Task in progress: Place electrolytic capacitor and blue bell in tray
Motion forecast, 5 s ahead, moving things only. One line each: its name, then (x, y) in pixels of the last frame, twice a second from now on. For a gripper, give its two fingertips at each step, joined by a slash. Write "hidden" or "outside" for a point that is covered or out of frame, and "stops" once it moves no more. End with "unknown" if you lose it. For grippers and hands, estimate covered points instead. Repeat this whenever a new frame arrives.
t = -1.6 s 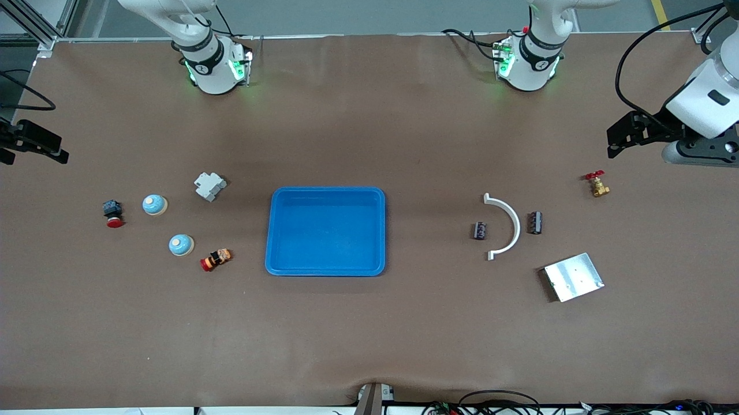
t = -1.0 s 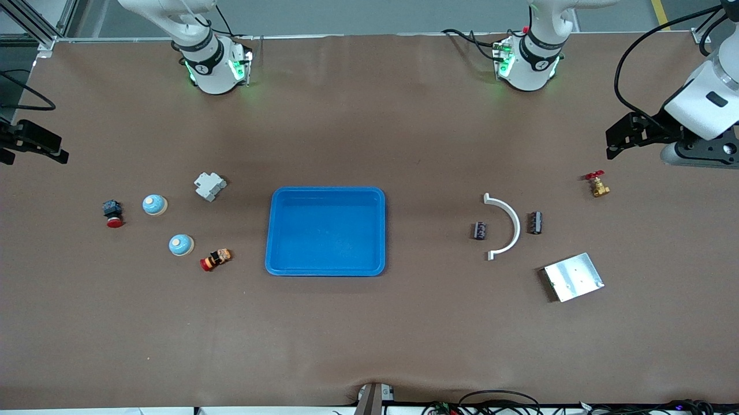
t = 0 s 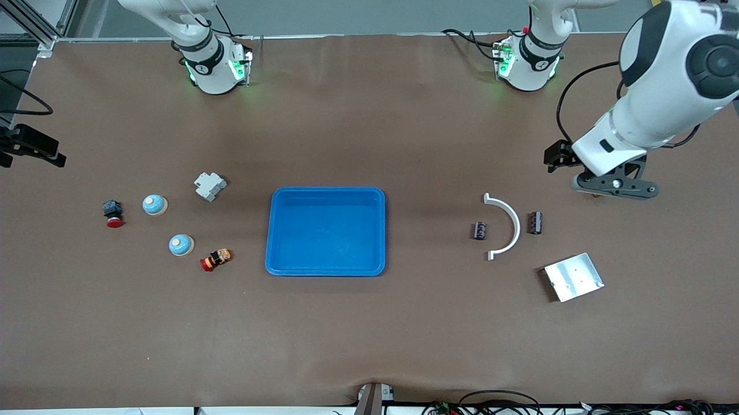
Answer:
blue bell: (180, 244) (180, 244) (180, 244) (180, 244) (180, 244) (180, 244) (180, 244) (180, 244) (184, 244) (188, 244) (214, 237)
black electrolytic capacitor: (479, 231) (479, 231) (479, 231) (479, 231) hidden hidden hidden hidden hidden (463, 242) (450, 242)
robot's left gripper: (552, 169)/(595, 176) (535, 183)/(574, 188) (504, 197)/(538, 200) (477, 211)/(509, 213) (468, 222)/(499, 224) (465, 225)/(496, 228) (465, 227)/(495, 229) (468, 229)/(491, 231) (475, 233)/(485, 232) (477, 243)/(486, 236) (444, 241)/(449, 232)
robot's right gripper: (13, 163)/(63, 162) (41, 195)/(86, 194) (101, 237)/(139, 235) (142, 243)/(175, 241) (154, 246)/(185, 244) (157, 249)/(187, 247) (162, 247)/(191, 245) (168, 247)/(197, 245) (172, 247)/(194, 245) (170, 246)/(191, 244) (212, 240)/(234, 238)

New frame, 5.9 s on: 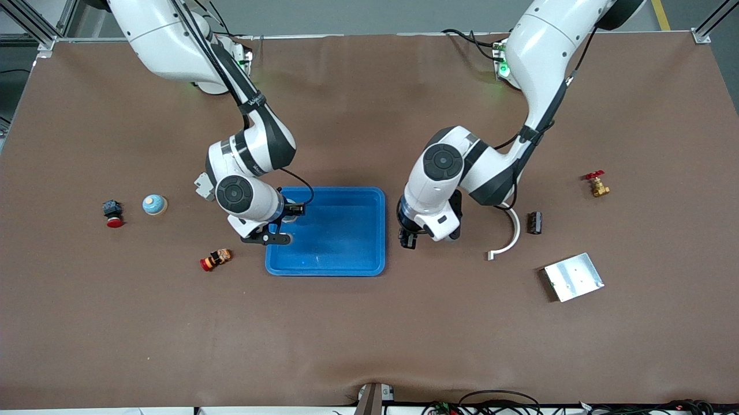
black electrolytic capacitor: (408, 241) (396, 244) (384, 247) (367, 247) (359, 248) stops
robot's left gripper: (403, 242)/(405, 231) (387, 247)/(388, 236) (378, 252)/(378, 242) (363, 253)/(364, 242) (353, 255)/(354, 245) (354, 257)/(355, 247) (353, 256)/(354, 246) (350, 256)/(352, 242) (349, 258)/(355, 232) (371, 261)/(381, 232) (409, 246)/(424, 219)
robot's right gripper: (278, 211)/(298, 211) (277, 211)/(297, 212) (258, 218)/(288, 222) (189, 229)/(221, 231) (139, 222)/(170, 225) (130, 211)/(160, 213) (134, 205)/(163, 207) (138, 203)/(166, 205) (140, 203)/(168, 205) stops

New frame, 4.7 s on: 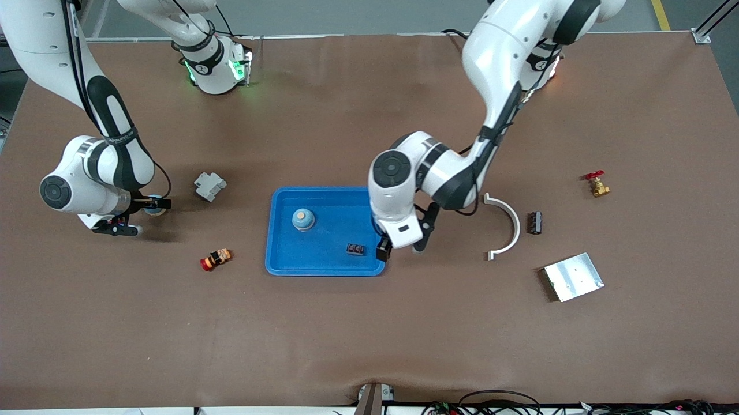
blue bell: (154, 204) (154, 206) (167, 221) (207, 236) (257, 245) (290, 251) stops
robot's left gripper: (385, 256)/(397, 227) (428, 236)/(446, 211) (438, 231)/(462, 211) (459, 226)/(491, 217) (476, 213)/(509, 210) (499, 206)/(532, 209) (536, 209)/(567, 216) (531, 216)/(561, 223) (526, 218)/(555, 225) (534, 223)/(550, 226) (537, 224)/(547, 223)
robot's right gripper: (141, 203)/(168, 205) (146, 203)/(166, 204) (148, 221)/(170, 219) (212, 238)/(234, 242) (274, 246)/(294, 254) (282, 245)/(302, 253) (276, 243)/(303, 254) (219, 238)/(250, 248) (74, 212)/(114, 218) (14, 180)/(57, 188) (23, 176)/(67, 179)

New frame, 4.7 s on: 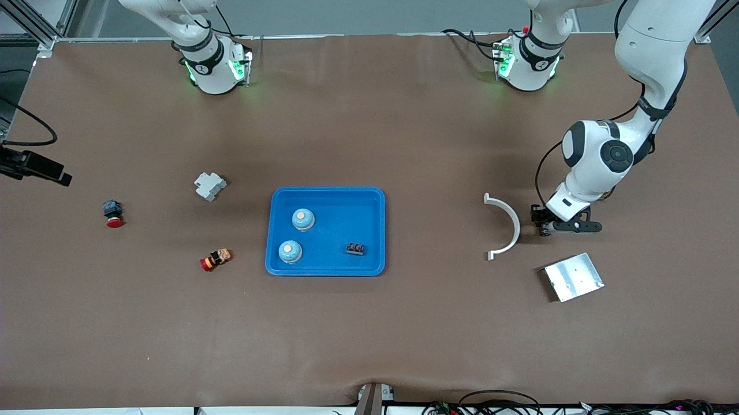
black electrolytic capacitor: (543, 225) (547, 224) (513, 213) (479, 202) (435, 197) (400, 207) (377, 204) (369, 208) (365, 213) stops
robot's left gripper: (537, 225)/(547, 225) (539, 223)/(549, 220) (523, 212)/(531, 206) (479, 205)/(484, 196) (427, 199)/(429, 189) (394, 210)/(394, 200) (374, 209)/(374, 199) (368, 214)/(368, 205) (364, 217)/(364, 208) (358, 218)/(358, 209) (356, 218)/(357, 209)
robot's right gripper: (24, 176)/(67, 182) (19, 176)/(64, 178) (16, 174)/(61, 177) (11, 173)/(56, 177) stops

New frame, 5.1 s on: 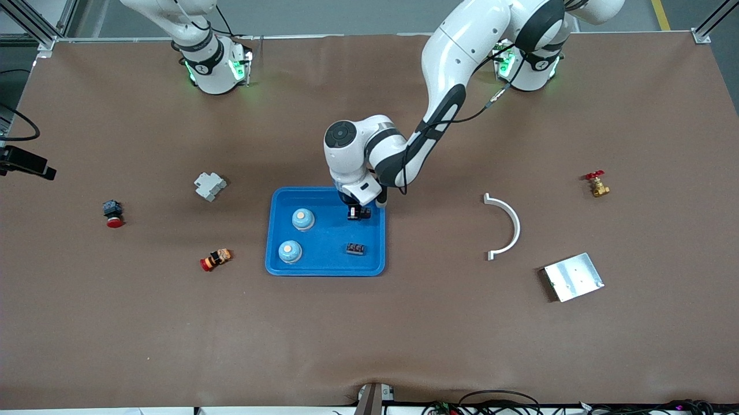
robot's left gripper: (356, 219)/(357, 209) (352, 230)/(355, 204) (373, 239)/(382, 211) (425, 240)/(441, 211) (475, 236)/(502, 216) (513, 233)/(550, 227) (555, 234)/(594, 233) (555, 224)/(598, 226) (547, 214)/(590, 217) (578, 187)/(622, 192) (582, 170)/(628, 176)
robot's right gripper: (9, 171)/(53, 175) (9, 171)/(53, 175) (9, 171)/(53, 175) (9, 172)/(53, 175) (14, 173)/(58, 176) (1, 162)/(46, 166) (5, 154)/(51, 156) (11, 153)/(57, 155) (10, 158)/(57, 159) stops

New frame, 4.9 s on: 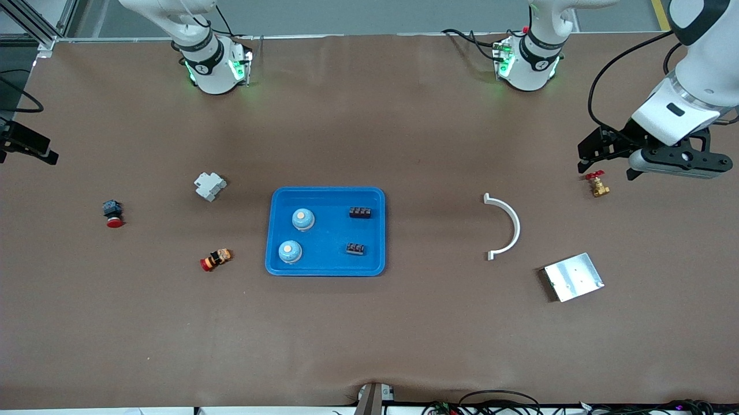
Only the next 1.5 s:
robot's left gripper: (581, 171)/(626, 177) (598, 165)/(646, 171) (602, 163)/(650, 169) (606, 163)/(656, 168)

